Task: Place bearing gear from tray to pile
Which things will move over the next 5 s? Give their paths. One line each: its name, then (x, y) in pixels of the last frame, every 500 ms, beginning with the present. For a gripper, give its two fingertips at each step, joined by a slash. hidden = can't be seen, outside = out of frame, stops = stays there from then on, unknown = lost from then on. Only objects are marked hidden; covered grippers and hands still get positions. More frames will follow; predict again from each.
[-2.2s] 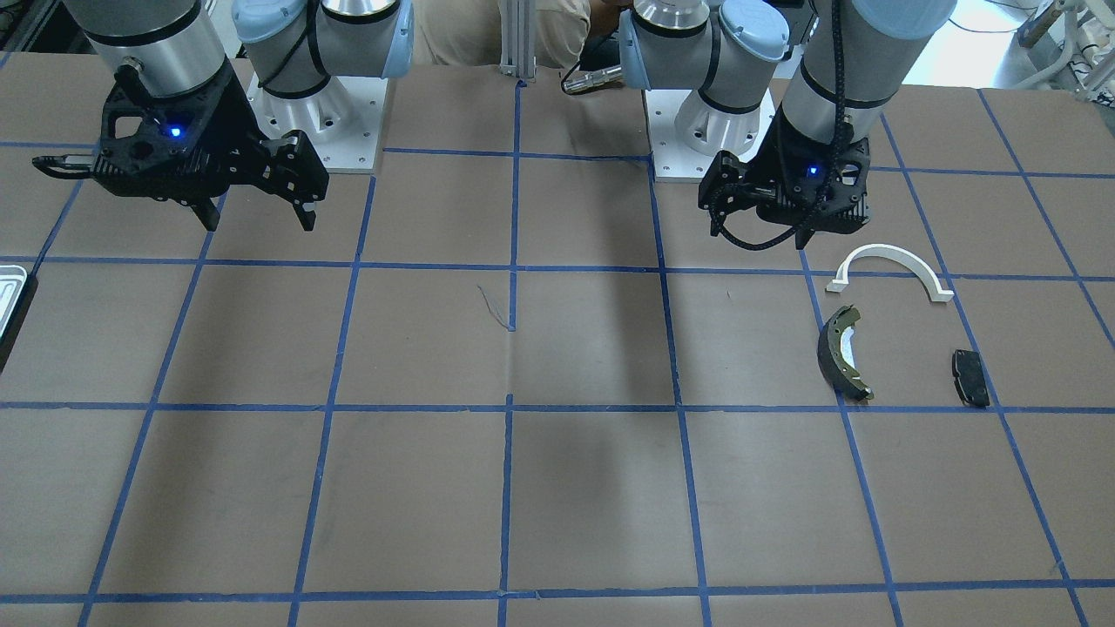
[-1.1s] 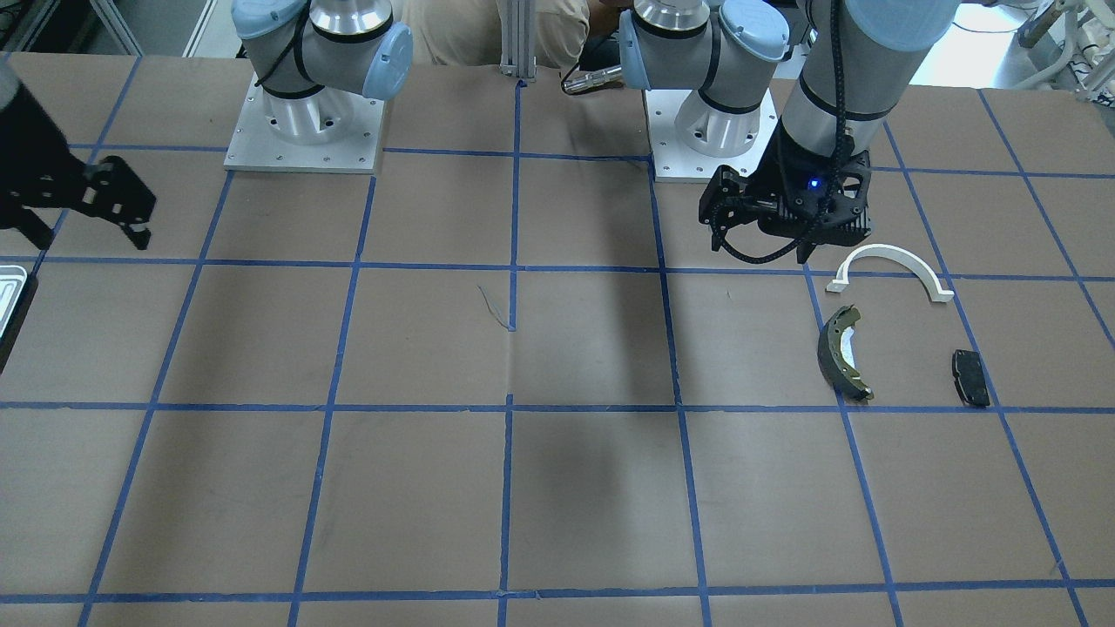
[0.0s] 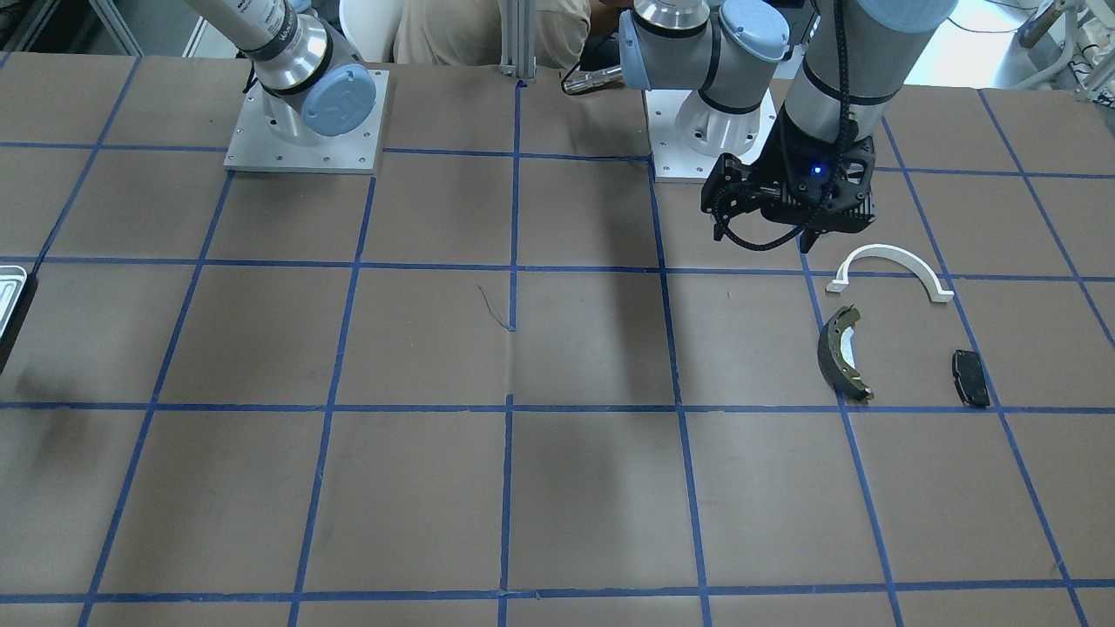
robot's left gripper: (796, 249)/(718, 238) (795, 246)/(718, 235) (796, 247)/(718, 236) (796, 248)/(718, 236) (796, 249)/(718, 237) (796, 249)/(718, 238) (796, 249)/(718, 238) (795, 249)/(718, 237) (795, 250)/(717, 238) (815, 250)/(736, 241) (823, 257)/(744, 250)
robot's right gripper: outside outside outside outside outside outside outside (5, 431)/outside (251, 456)/(231, 455) (499, 398)/(482, 397) (566, 366)/(541, 365)

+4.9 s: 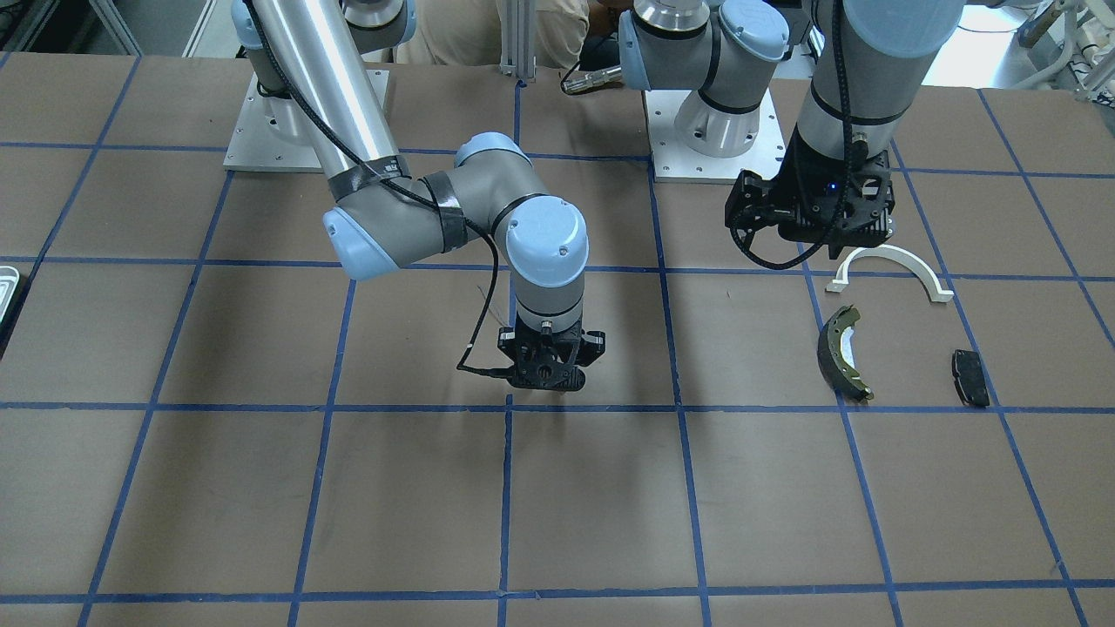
robot's left gripper: (825, 255)/(746, 249) (800, 279)/(723, 272) (712, 317)/(640, 311) (631, 357)/(566, 347) (600, 381)/(542, 369) (583, 389)/(539, 380) (567, 388)/(552, 385) (584, 395)/(569, 392) (726, 411)/(709, 408) (869, 395)/(851, 395) (927, 370)/(911, 370)
robot's right gripper: (562, 369)/(541, 367) (536, 397)/(475, 400) (352, 413)/(278, 433) (128, 385)/(50, 425) (1, 343)/outside outside outside outside outside outside outside

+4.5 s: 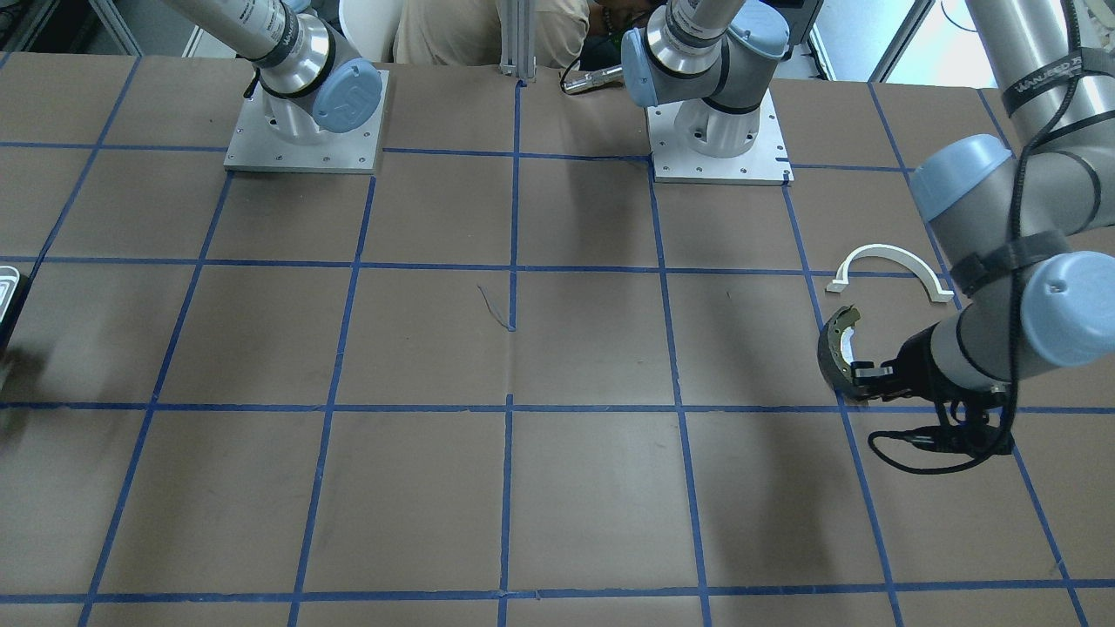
robot's left gripper: (872, 395)/(855, 394) (927, 370)/(911, 369) (924, 363)/(909, 363) (905, 361)/(891, 361) (891, 354)/(877, 355) (903, 351)/(876, 351) (952, 350)/(896, 352) (982, 356)/(917, 357) (870, 375)/(801, 376) (755, 367)/(685, 365) (641, 352)/(576, 351)
robot's right gripper: outside outside outside outside (126, 426)/(103, 440) (339, 415)/(319, 423) (511, 362)/(493, 366) (584, 335)/(564, 339) (566, 361)/(504, 371) (362, 358)/(283, 370) (287, 278)/(194, 286)

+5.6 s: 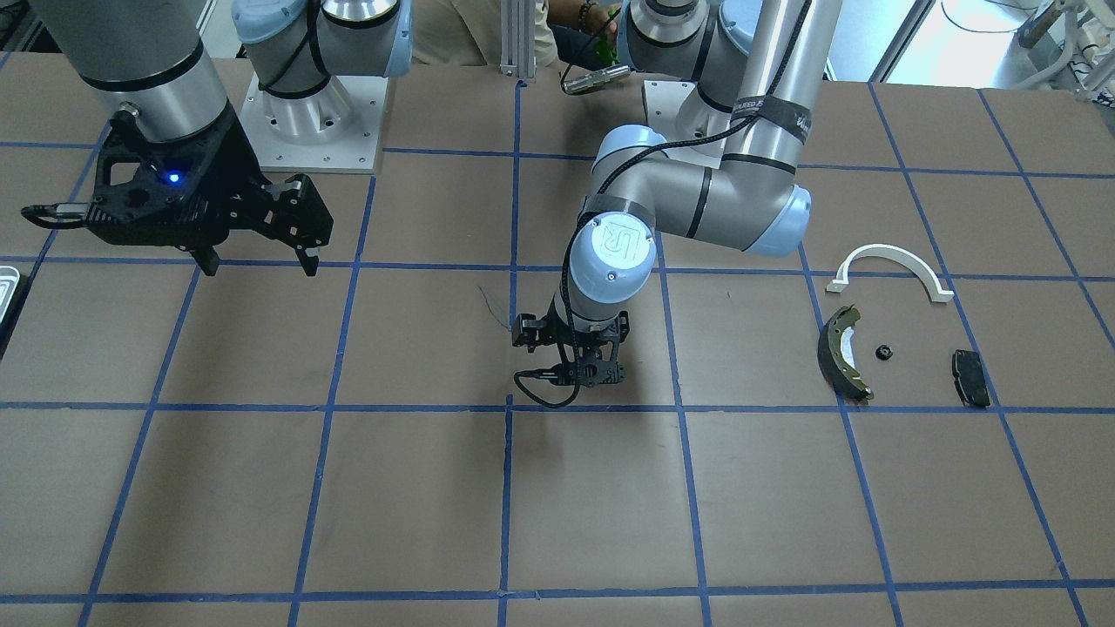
robot's left gripper: (591, 345)/(533, 347) (578, 329)/(529, 330) (570, 324)/(532, 325) (570, 321)/(537, 321) (560, 321)/(546, 322) (582, 351)/(567, 351) (736, 387)/(720, 388) (906, 369)/(890, 368) (956, 350)/(940, 348) (933, 353)/(918, 350) (916, 350)/(902, 348)
robot's right gripper: (309, 267)/(219, 266) (317, 247)/(227, 244) (304, 241)/(215, 236) (289, 238)/(198, 231) (293, 236)/(202, 232) (302, 234)/(211, 234) stops

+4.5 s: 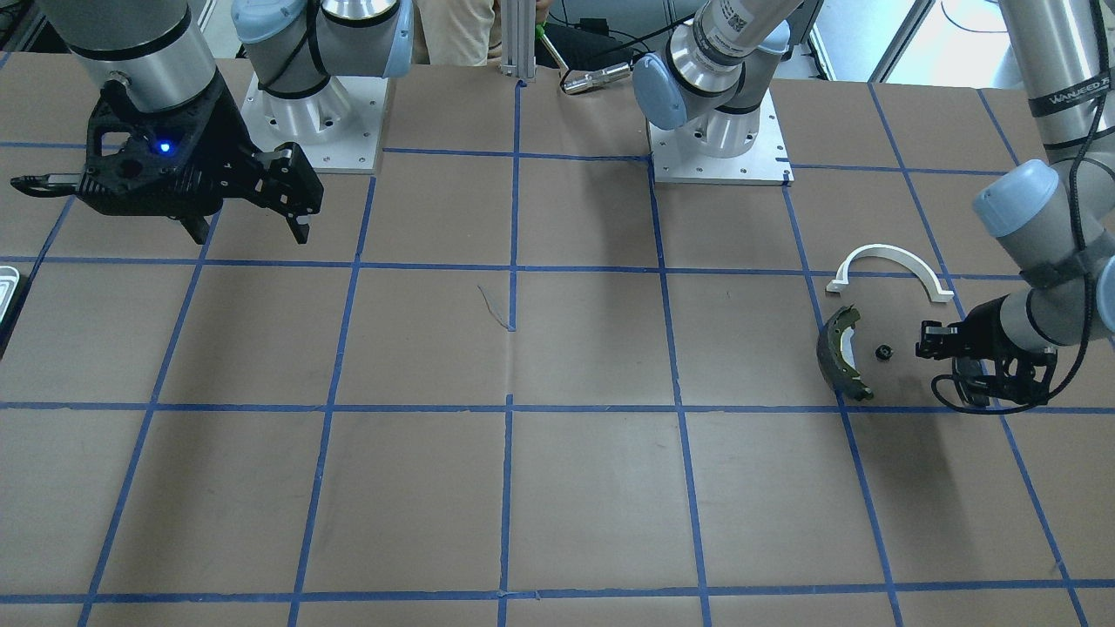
robot's left gripper: (932, 353)/(918, 350) (915, 350)/(902, 348) (909, 351)/(896, 349) (908, 351)/(895, 349) (911, 352)/(894, 349) (932, 353)/(902, 348) (982, 356)/(924, 352) (962, 353)/(885, 350) (869, 319)/(786, 315) (812, 285)/(728, 276) (810, 255)/(729, 246)

